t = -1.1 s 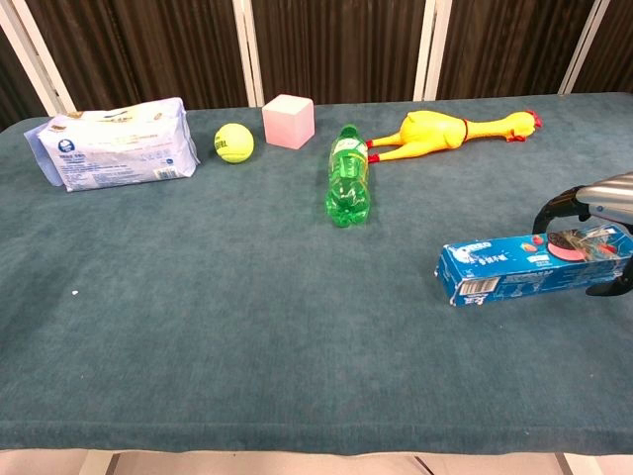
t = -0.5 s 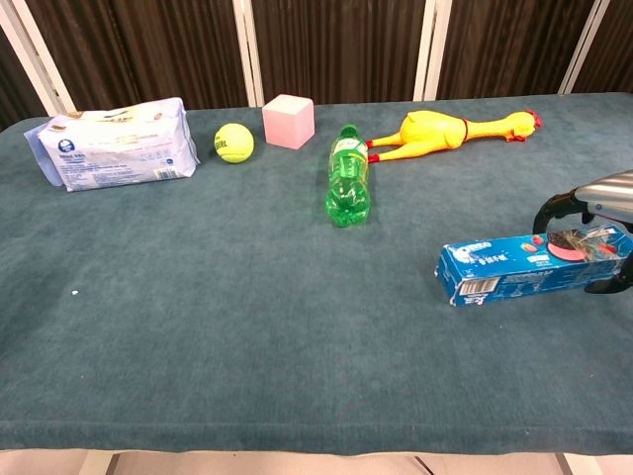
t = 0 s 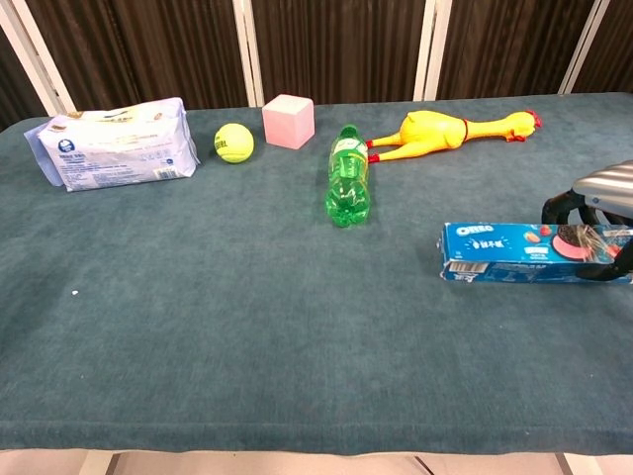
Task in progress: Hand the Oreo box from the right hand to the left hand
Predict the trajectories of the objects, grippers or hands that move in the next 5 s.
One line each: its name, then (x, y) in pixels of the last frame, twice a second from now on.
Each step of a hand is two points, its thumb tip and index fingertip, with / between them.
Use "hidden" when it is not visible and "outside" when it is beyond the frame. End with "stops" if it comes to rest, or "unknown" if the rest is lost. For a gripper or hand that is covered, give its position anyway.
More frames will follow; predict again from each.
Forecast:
blue Oreo box: (545, 253) (487, 212) (322, 233) (215, 257) (158, 249) (158, 233) (155, 235) (136, 237) (119, 230) (30, 156) (10, 221)
left robot hand: outside outside outside (39, 265)/(97, 147) (117, 303)/(182, 174) (156, 261)/(197, 152) (155, 254)/(181, 169) (144, 249)/(154, 187) (129, 239)/(137, 179) (8, 175)/(0, 121) outside
right robot hand: (577, 273)/(546, 227) (520, 238)/(492, 183) (364, 253)/(335, 200) (261, 279)/(236, 225) (213, 272)/(191, 216) (209, 258)/(187, 199) (211, 248)/(185, 187) (201, 228)/(153, 136) (217, 178)/(165, 53) (464, 212)/(384, 74) (631, 252)/(555, 162)

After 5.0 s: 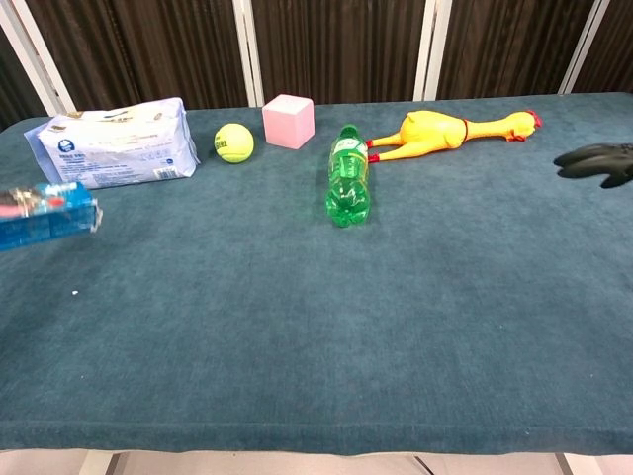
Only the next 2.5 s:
blue Oreo box: (10, 221) (8, 265) (5, 273) (3, 284) (3, 295) (3, 295)
right robot hand: (631, 252)/(555, 162) (631, 277)/(625, 186) (631, 279)/(623, 188) (631, 272)/(622, 178) (631, 272)/(622, 178) outside

